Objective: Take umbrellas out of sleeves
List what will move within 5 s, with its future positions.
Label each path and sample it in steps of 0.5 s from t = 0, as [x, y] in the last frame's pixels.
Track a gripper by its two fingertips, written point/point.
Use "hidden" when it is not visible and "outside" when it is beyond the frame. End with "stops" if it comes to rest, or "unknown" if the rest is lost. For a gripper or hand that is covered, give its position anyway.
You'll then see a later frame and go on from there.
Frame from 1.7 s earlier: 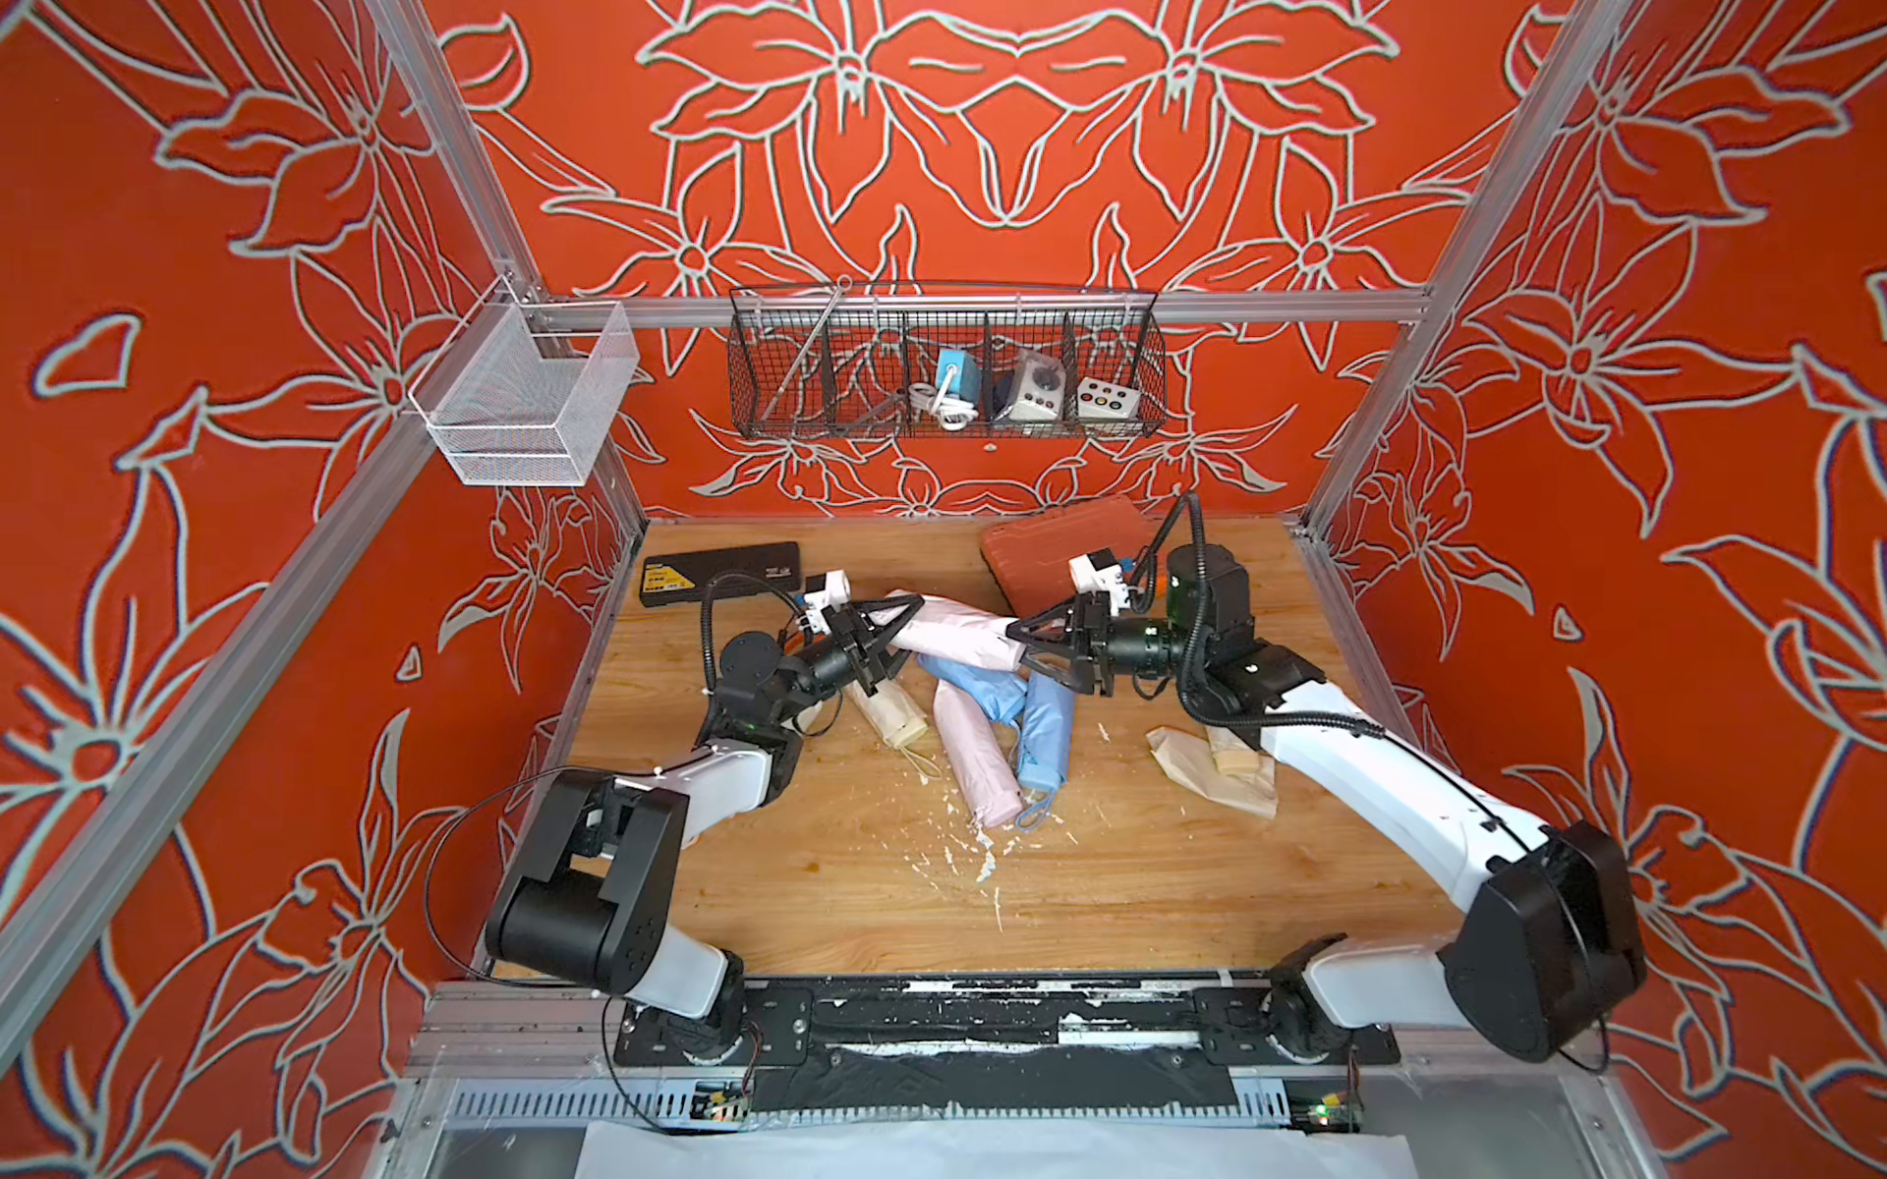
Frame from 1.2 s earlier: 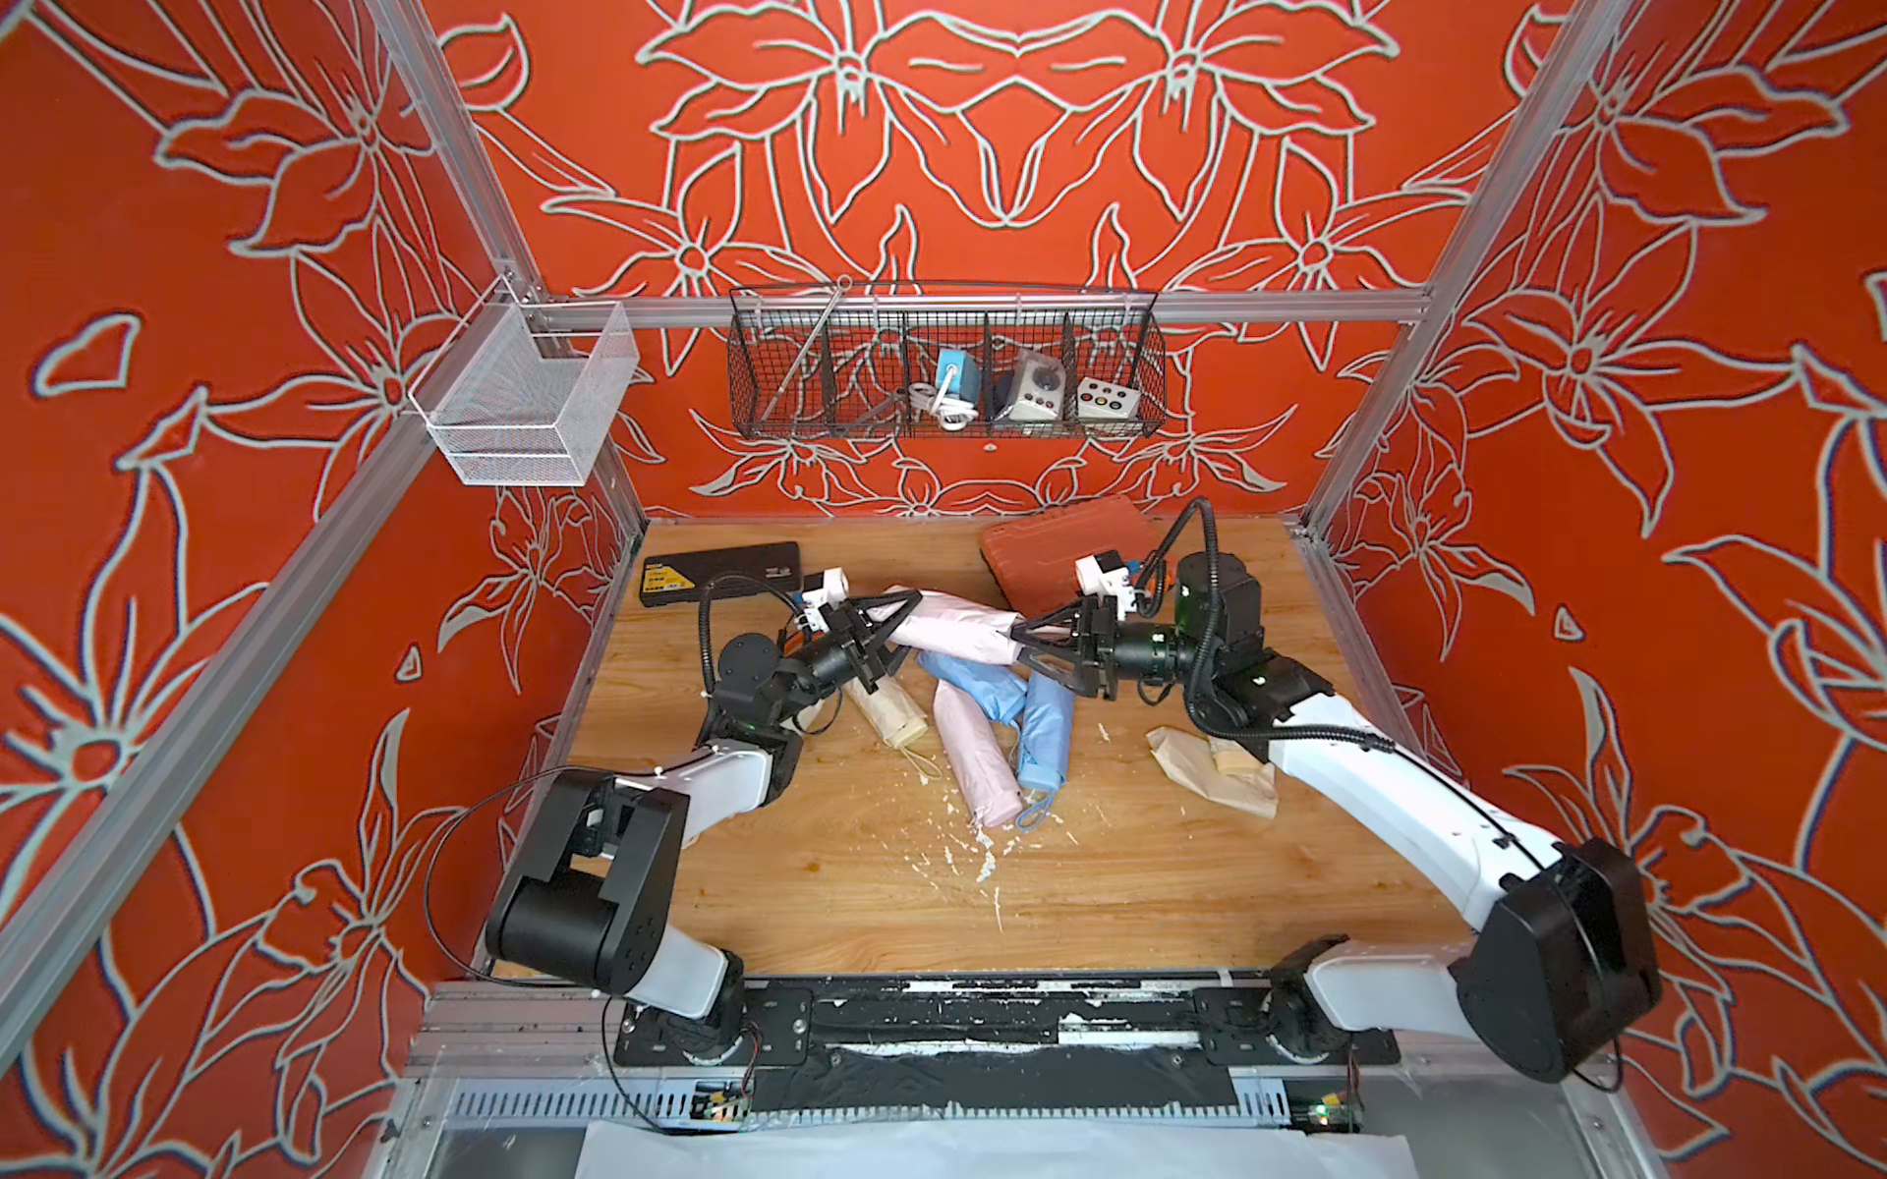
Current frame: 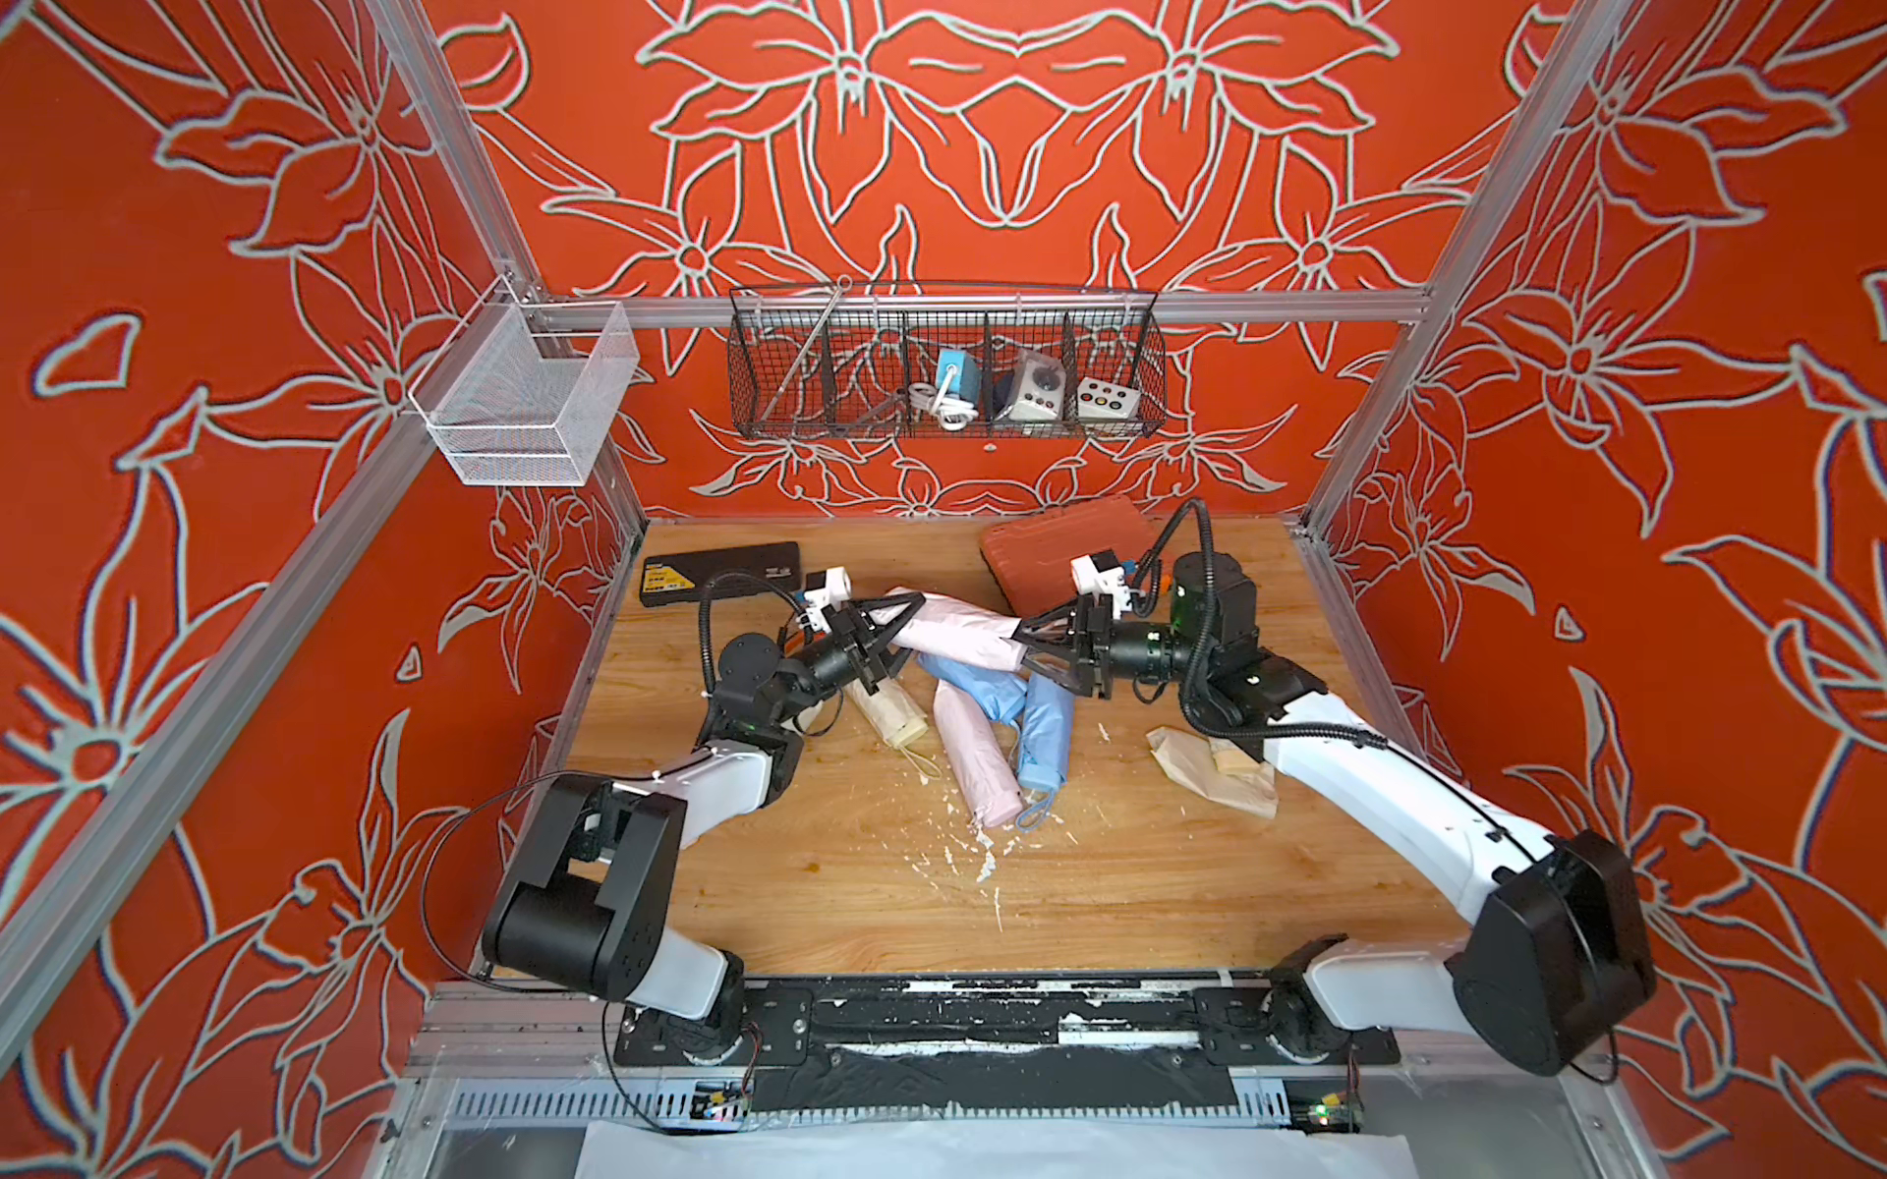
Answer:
pink folded umbrella: [964, 631] [967, 633] [967, 634] [967, 634] [967, 635] [970, 641] [982, 646] [1002, 657] [1004, 668] [1005, 679] [1014, 682]
pink umbrella sleeve: [955, 628] [958, 633] [958, 634] [958, 634] [959, 634] [963, 638] [973, 646] [991, 657] [992, 668] stops
robot's left gripper: [927, 619]/[921, 600] [926, 615]/[919, 596] [929, 617]/[923, 599] [934, 620]/[928, 602] [934, 620]/[928, 602] [935, 619]/[929, 601] [939, 628]/[930, 598] [921, 661]/[933, 637] [924, 671]/[934, 656] [926, 678]/[931, 671] [923, 672]/[924, 671]
robot's right gripper: [1008, 632]/[1015, 655] [1011, 634]/[1017, 654] [1008, 632]/[1014, 654] [1000, 630]/[1005, 655] [991, 635]/[996, 658] [988, 634]/[994, 658] [989, 643]/[992, 656] [1027, 656]/[1031, 670] [1030, 676]/[1035, 689] stops

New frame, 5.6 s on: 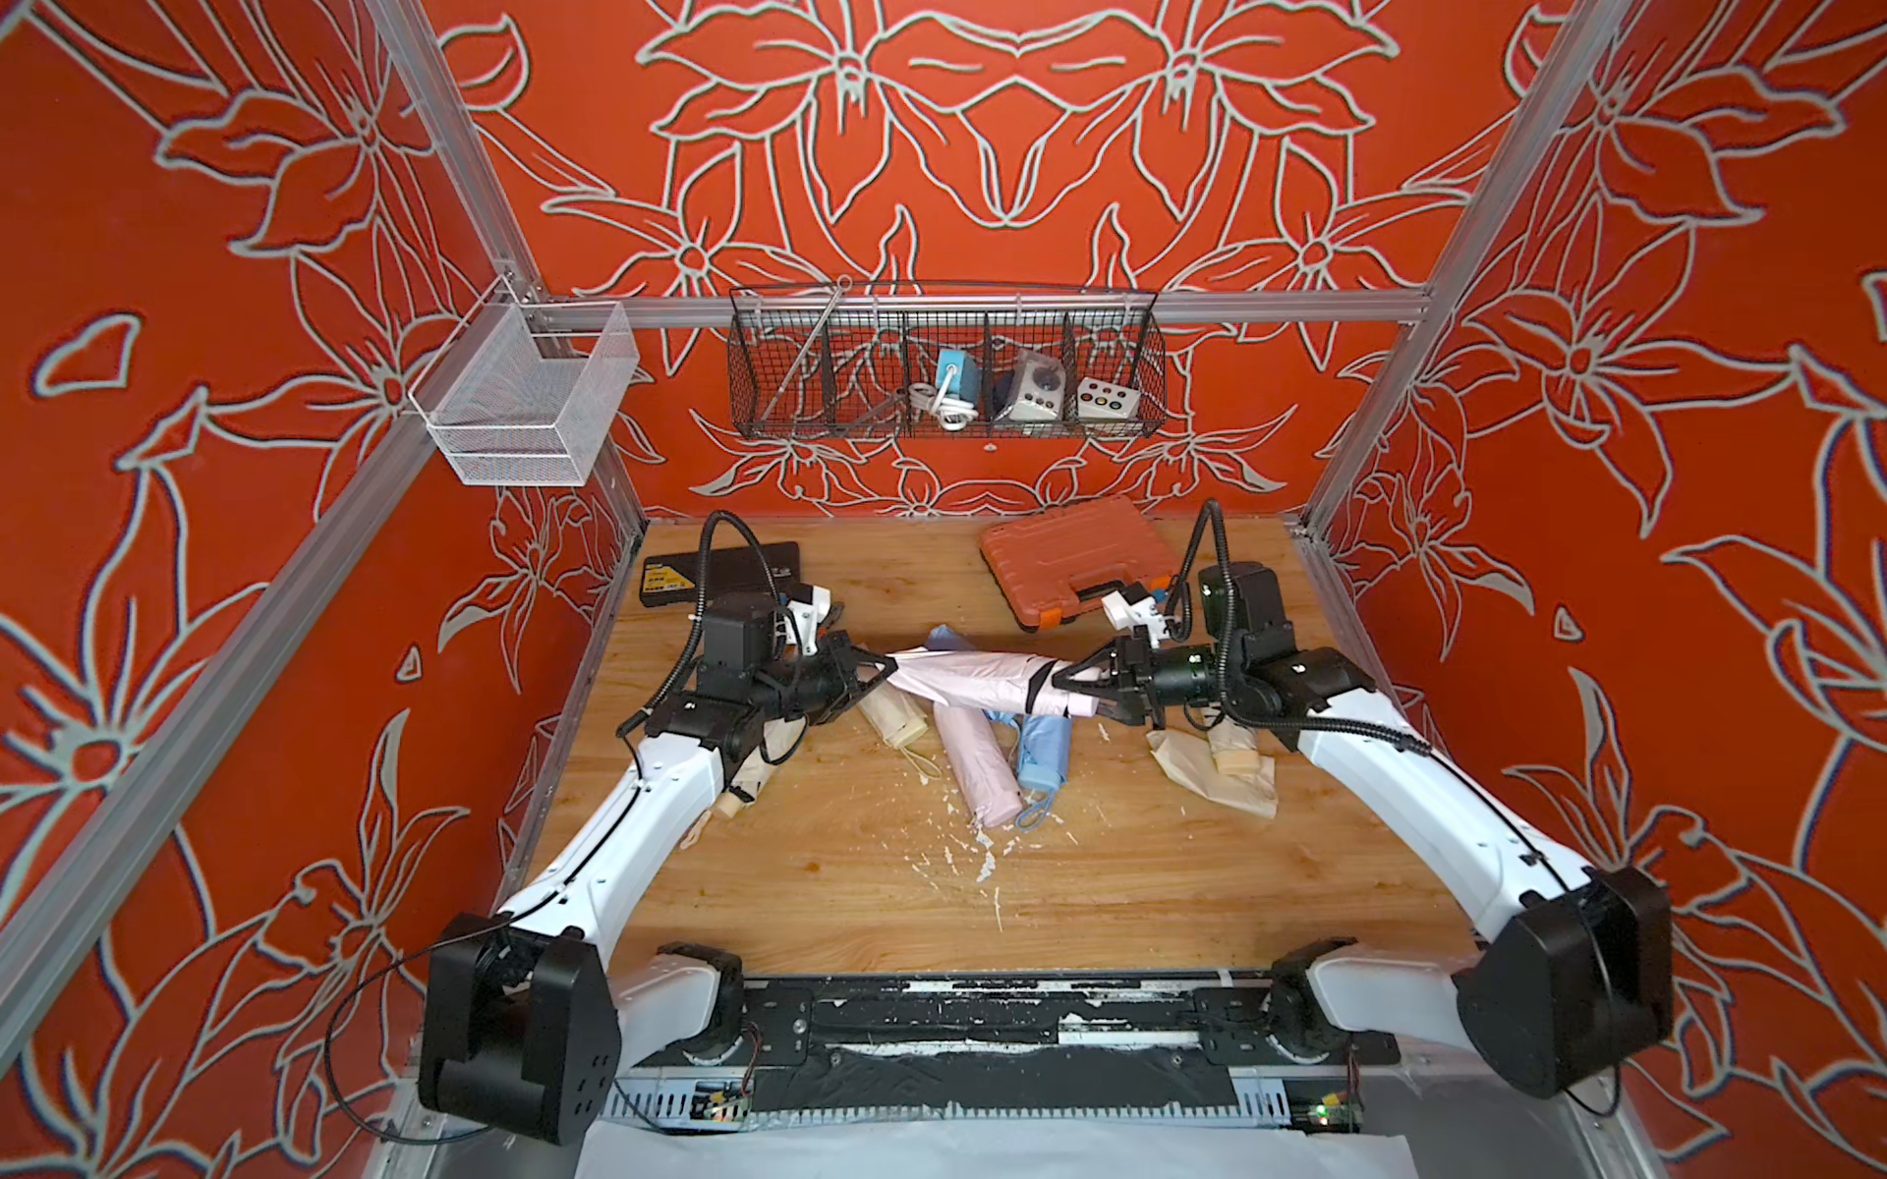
pink folded umbrella: [1032, 684] [1077, 671] [1125, 651] [1155, 656] [1174, 678] [1159, 716] [1159, 733] [1149, 742] [1135, 747] stops
pink umbrella sleeve: [967, 678] [919, 684] [1014, 714] [1106, 741] [1135, 763] [1129, 763] [1123, 763] stops
robot's left gripper: [891, 664]/[892, 663] [841, 659]/[842, 658] [987, 664]/[988, 663] [1096, 703]/[1098, 703] [1113, 711]/[1114, 711] [1093, 710]/[1095, 710] [1083, 706]/[1103, 706] [1074, 700]/[1114, 698] [1056, 689]/[1097, 686] [1033, 695]/[1075, 689] [1002, 692]/[1044, 684]
robot's right gripper: [1056, 681]/[1062, 693] [1095, 668]/[1106, 678] [1139, 649]/[1154, 659] [1172, 649]/[1187, 659] [1178, 674]/[1193, 686] [1162, 710]/[1174, 724] [1161, 733]/[1173, 747] [1154, 739]/[1164, 751] [1136, 754]/[1147, 765] [1122, 777]/[1151, 801] [1134, 776]/[1177, 798]

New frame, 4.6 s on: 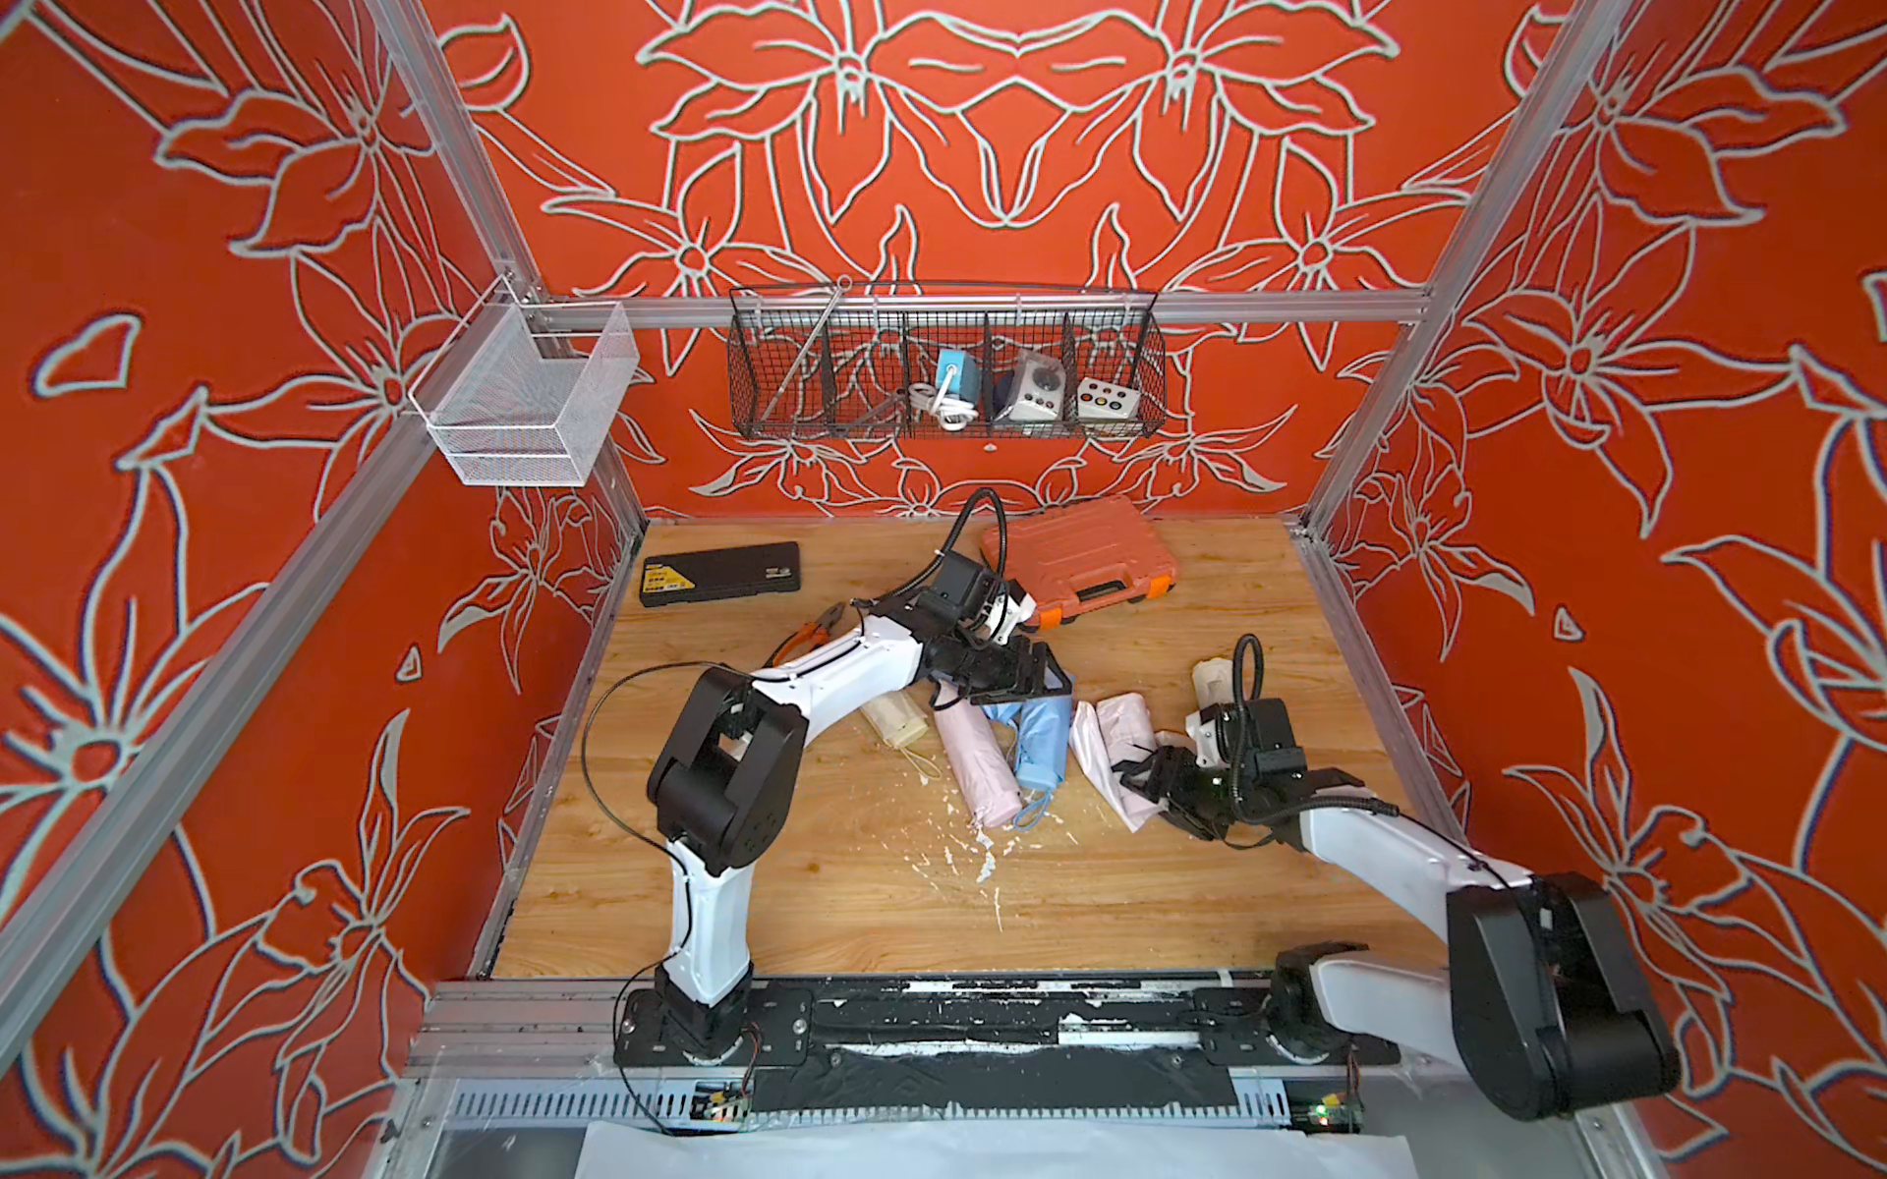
blue folded umbrella: [1044, 731] [1044, 731] [1044, 731] [1044, 731] [1044, 731] [1044, 729] [1046, 722] [1040, 710] [1013, 704] [987, 709] [961, 713]
blue umbrella sleeve: [1044, 728] [1044, 728] [1044, 728] [1044, 728] [1044, 728] [1044, 726] [1046, 717] [1038, 704] [1010, 698] [984, 703] [958, 707]
robot's left gripper: [1028, 694]/[1070, 687] [995, 690]/[1038, 682] [942, 707]/[987, 701] [896, 747]/[941, 738] [889, 757]/[935, 748] [891, 761]/[936, 752] [893, 763]/[937, 753] [905, 750]/[943, 738] [931, 671]/[953, 661] [942, 663]/[961, 655] [948, 663]/[960, 656]
robot's right gripper: [1124, 780]/[1156, 805] [1139, 773]/[1187, 795] [1116, 726]/[1178, 734] [1036, 759]/[1093, 762] [1012, 743]/[1071, 744] [1008, 745]/[1062, 741] [1024, 746]/[1054, 742] [1029, 719]/[1057, 710] [981, 708]/[1002, 702] [949, 722]/[965, 716] [939, 729]/[957, 723]

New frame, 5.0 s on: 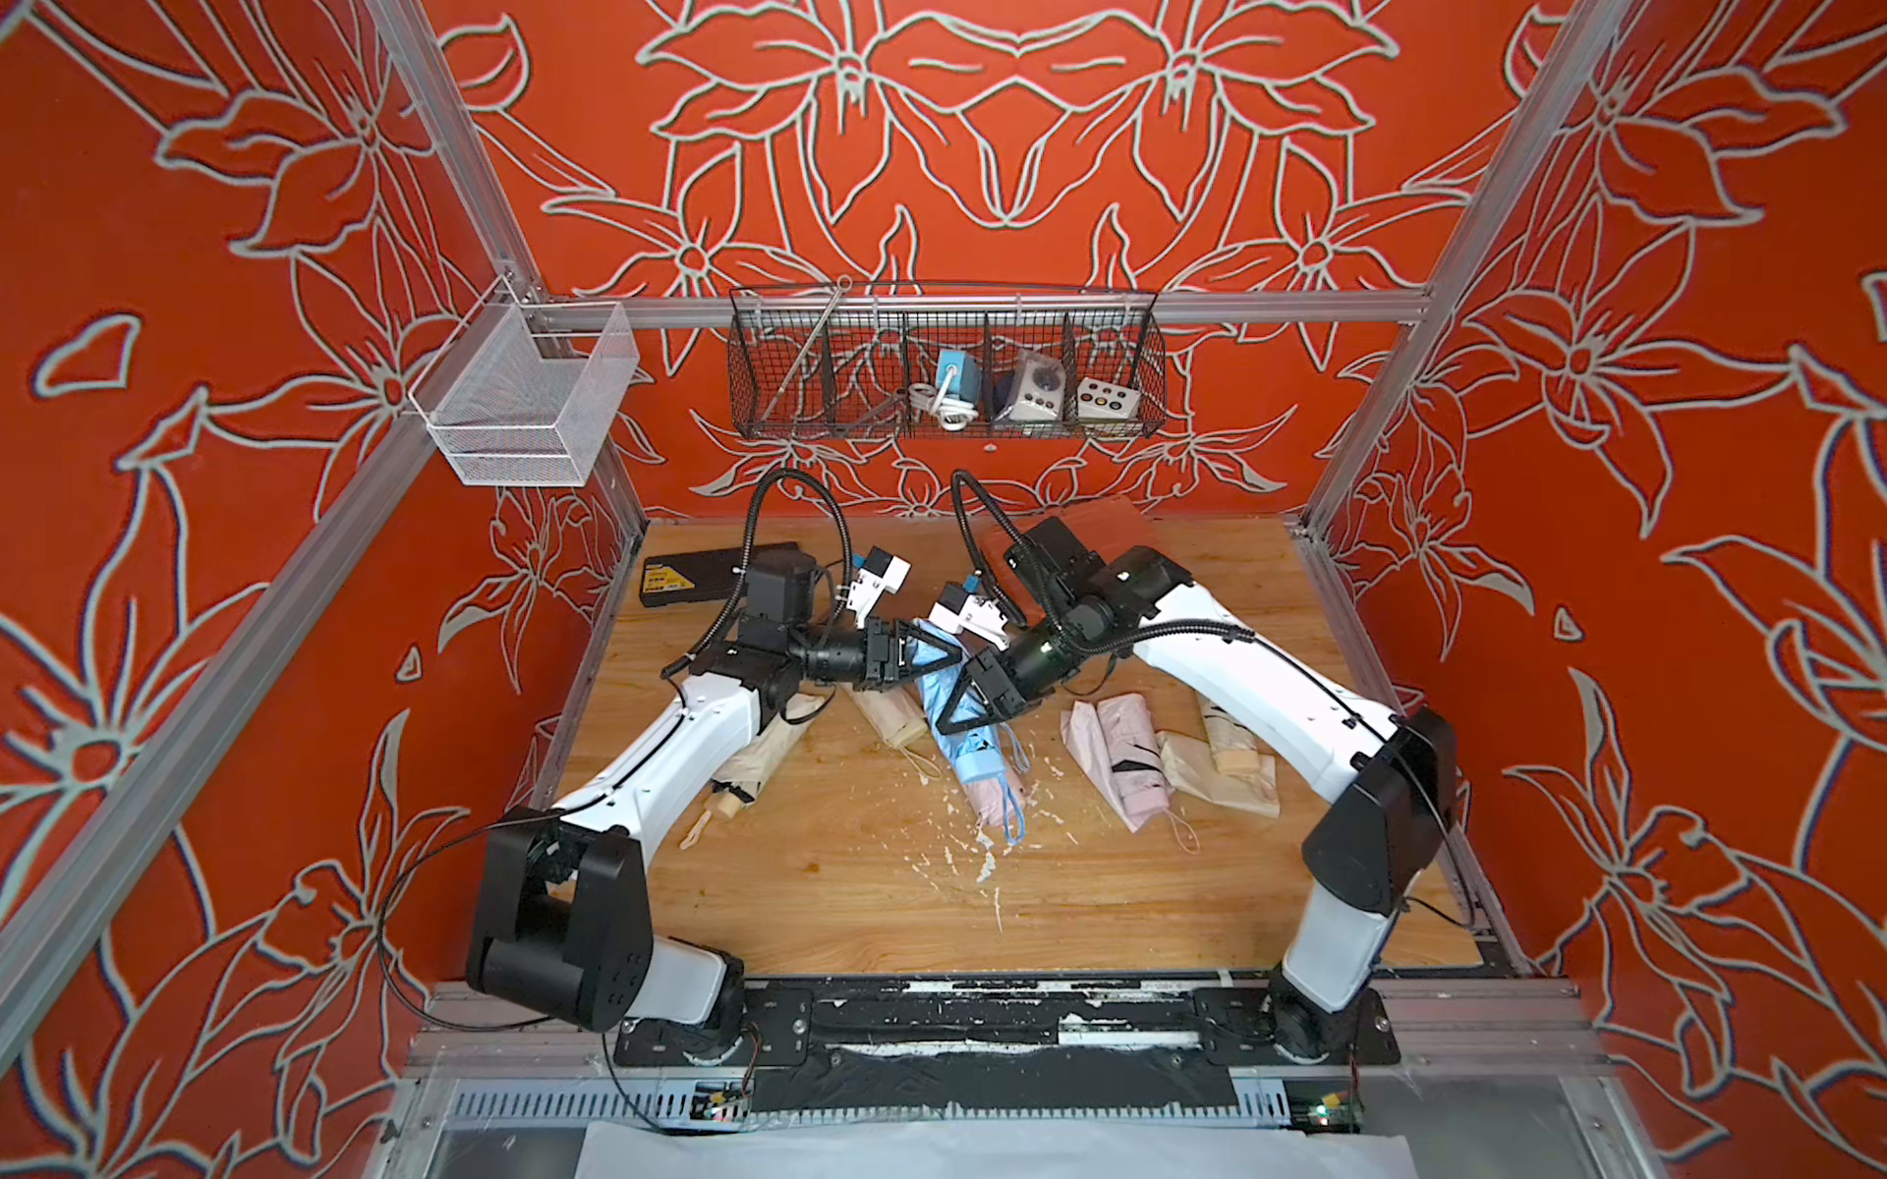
blue folded umbrella: [961, 713] [960, 694] [971, 646] [978, 637] [974, 637] [968, 637] [963, 639] [957, 644] [957, 655] [963, 665] [971, 671]
blue umbrella sleeve: [958, 707] [955, 688] [962, 643] [969, 631] [965, 631] [959, 631] [954, 633] [948, 641] [948, 654] [954, 665] [961, 671]
robot's left gripper: [948, 663]/[960, 656] [943, 647]/[951, 639] [926, 617]/[926, 599] [943, 610]/[940, 592] [936, 607]/[933, 590] [926, 610]/[922, 592] [925, 610]/[922, 588] [917, 624]/[921, 593] [893, 637]/[900, 609] [889, 653]/[900, 630] [890, 663]/[898, 652]
robot's right gripper: [939, 729]/[957, 723] [965, 663]/[996, 665] [1050, 631]/[1074, 663] [1021, 626]/[1036, 656] [1004, 630]/[1012, 652] [992, 636]/[999, 662] [992, 637]/[996, 654] [986, 644]/[992, 660] [1004, 657]/[1010, 672] stops

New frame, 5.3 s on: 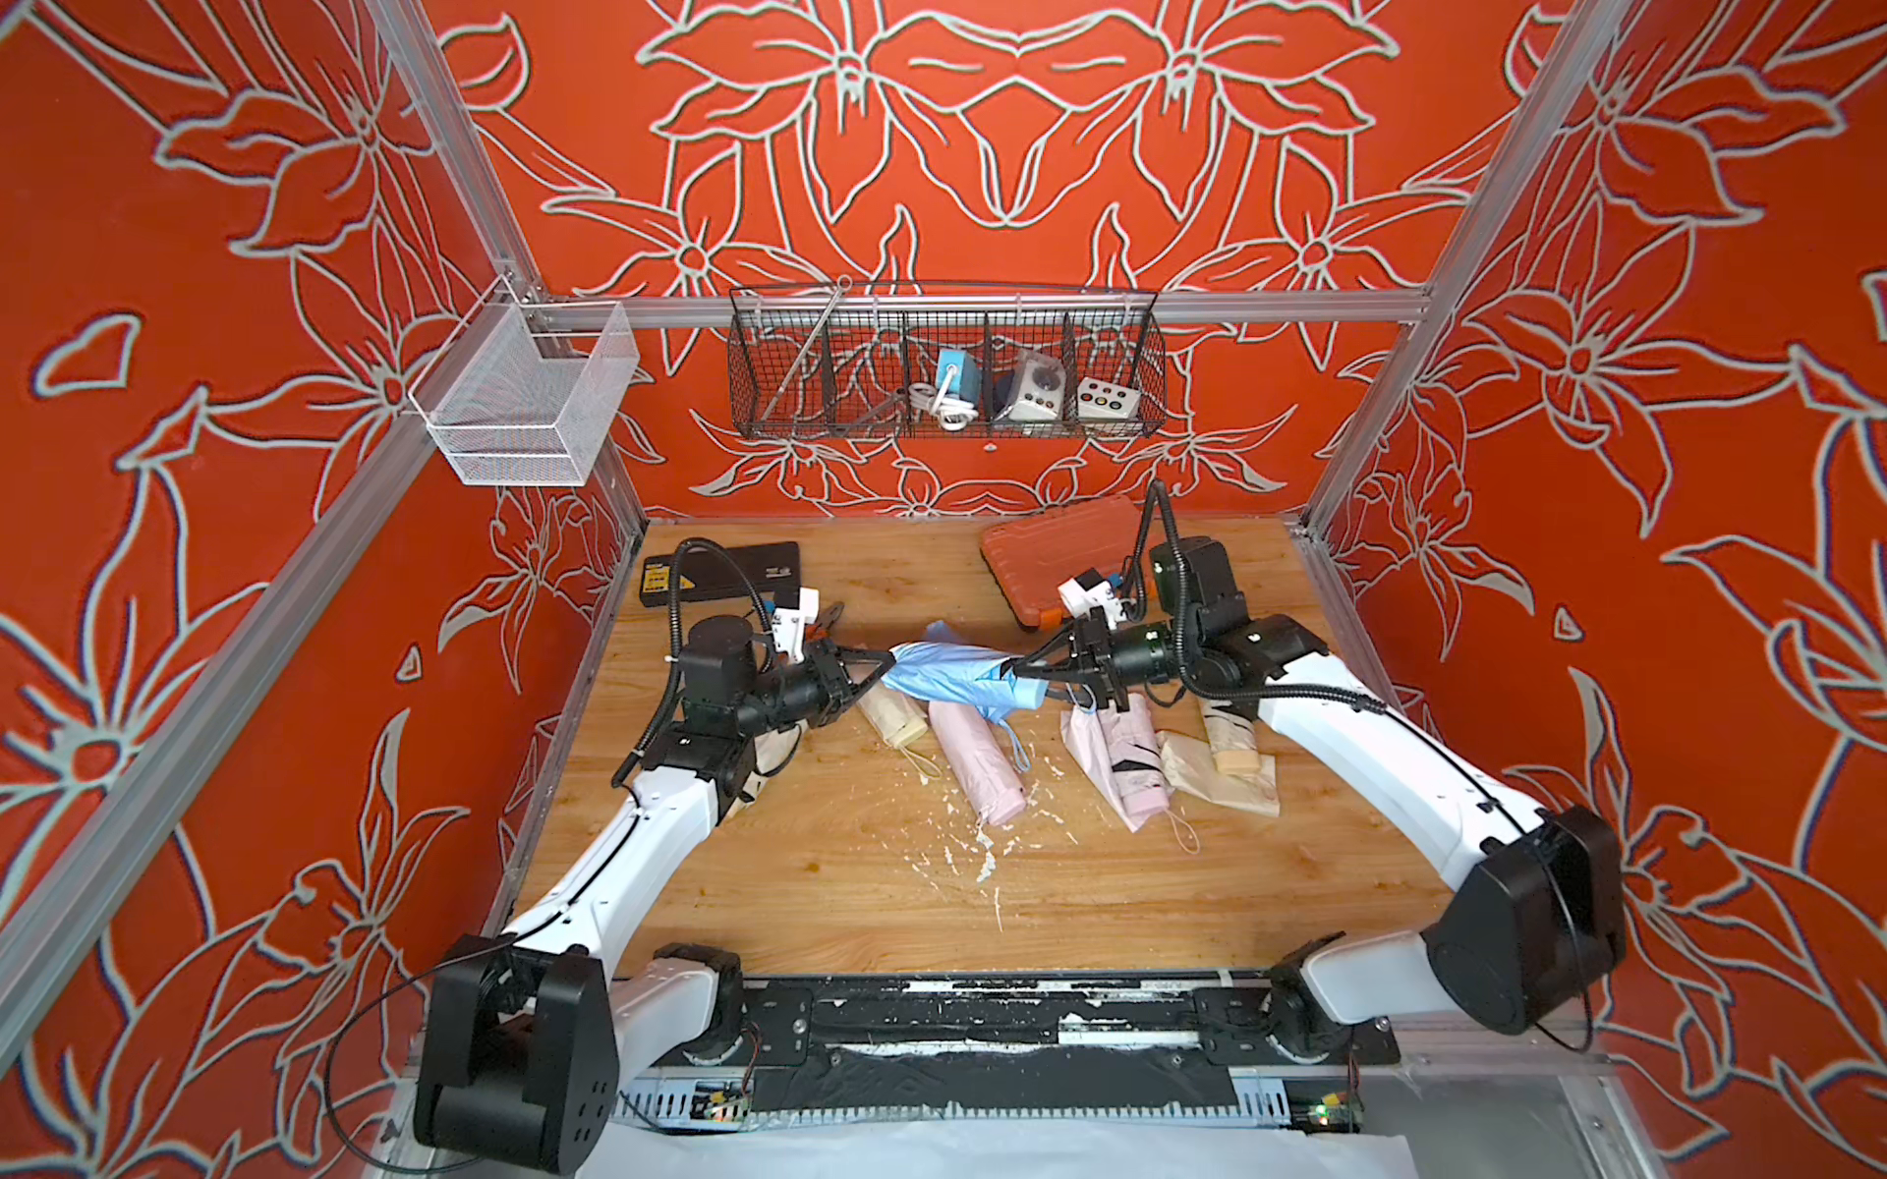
blue folded umbrella: [976, 675] [978, 670] [980, 664] [982, 661] [982, 666] [978, 670] [973, 674] [997, 684] [1036, 659] [1075, 635] [1096, 679]
blue umbrella sleeve: [964, 675] [966, 669] [968, 662] [970, 658] [970, 663] [963, 665] [956, 666] [882, 646] [945, 676] [1009, 707] [1046, 773]
robot's left gripper: [893, 661]/[893, 660] [891, 649]/[892, 648] [897, 637]/[898, 636] [897, 623]/[898, 622] [897, 627]/[898, 626] [895, 623]/[895, 622] [886, 616]/[887, 615] [809, 615]/[810, 613] [873, 629]/[873, 628] [1007, 625]/[1008, 624] [1044, 748]/[1045, 748]
robot's right gripper: [1015, 671]/[1022, 685] [1017, 667]/[1024, 681] [1013, 653]/[1023, 674] [1013, 657]/[1022, 679] [1016, 669]/[1025, 689] [1017, 676]/[1024, 693] [1018, 683]/[1023, 697] [1037, 691]/[1043, 705] [1064, 653]/[1071, 668] [1118, 615]/[1126, 630] [1131, 694]/[1141, 708]

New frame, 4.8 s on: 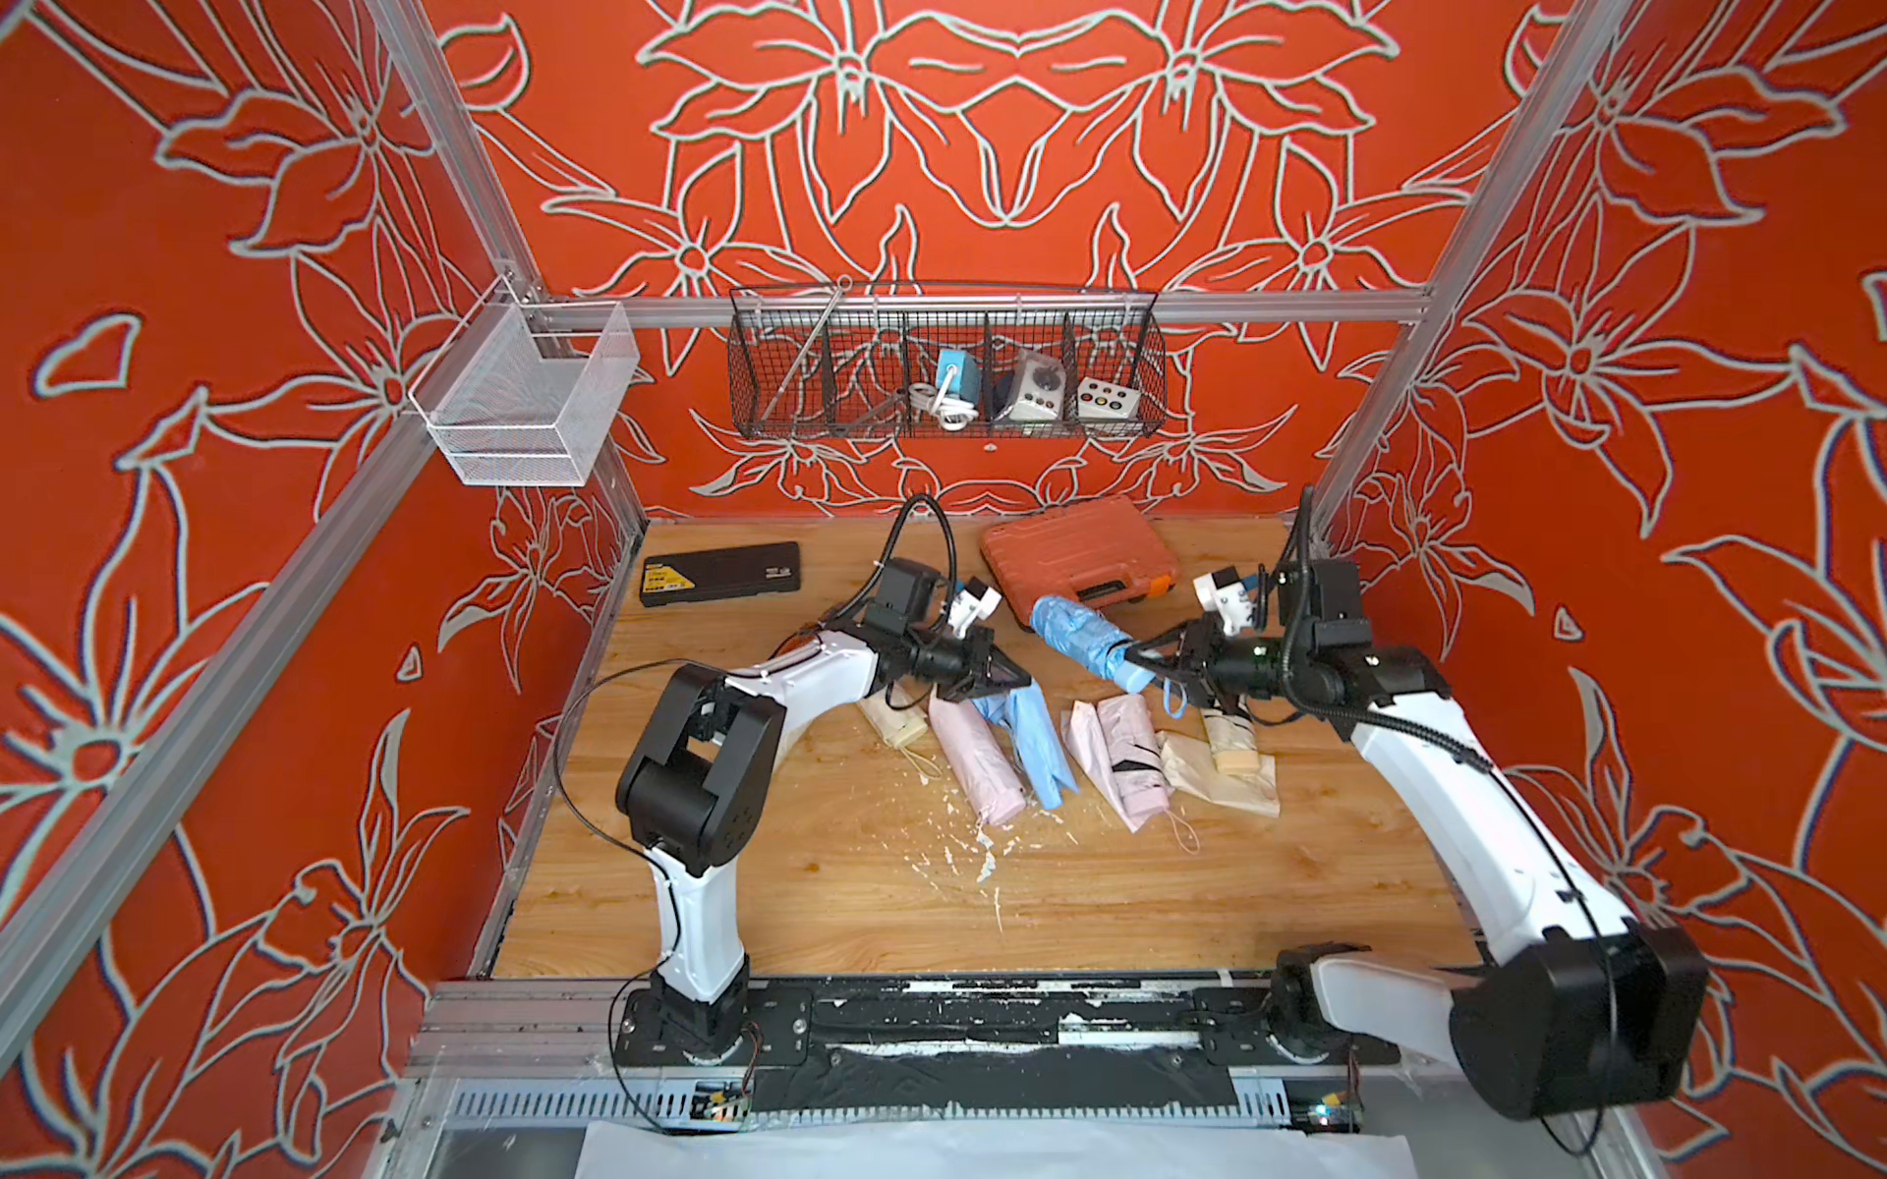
blue folded umbrella: [1094, 643] [1100, 734] [1100, 790] [1093, 811] stops
blue umbrella sleeve: [1029, 740] [1070, 822] stops
robot's left gripper: [1030, 683]/[1031, 682] [1051, 756]/[1052, 756] [1049, 752]/[1050, 751] [1049, 751]/[1050, 750] [1046, 751]/[1048, 750] [1024, 730]/[1067, 717] [920, 673]/[975, 657] [860, 750]/[915, 731] [854, 763]/[909, 743] [853, 765]/[909, 745] [858, 748]/[913, 729]
robot's right gripper: [1128, 654]/[1138, 667] [1130, 742]/[1141, 755] [1133, 796]/[1145, 808] [1121, 821]/[1134, 833] [1127, 860]/[1160, 882] [1137, 775]/[1192, 798] [1065, 741]/[1117, 745] [964, 768]/[1011, 746] [956, 770]/[996, 744] [963, 768]/[986, 752] [947, 743]/[969, 731]

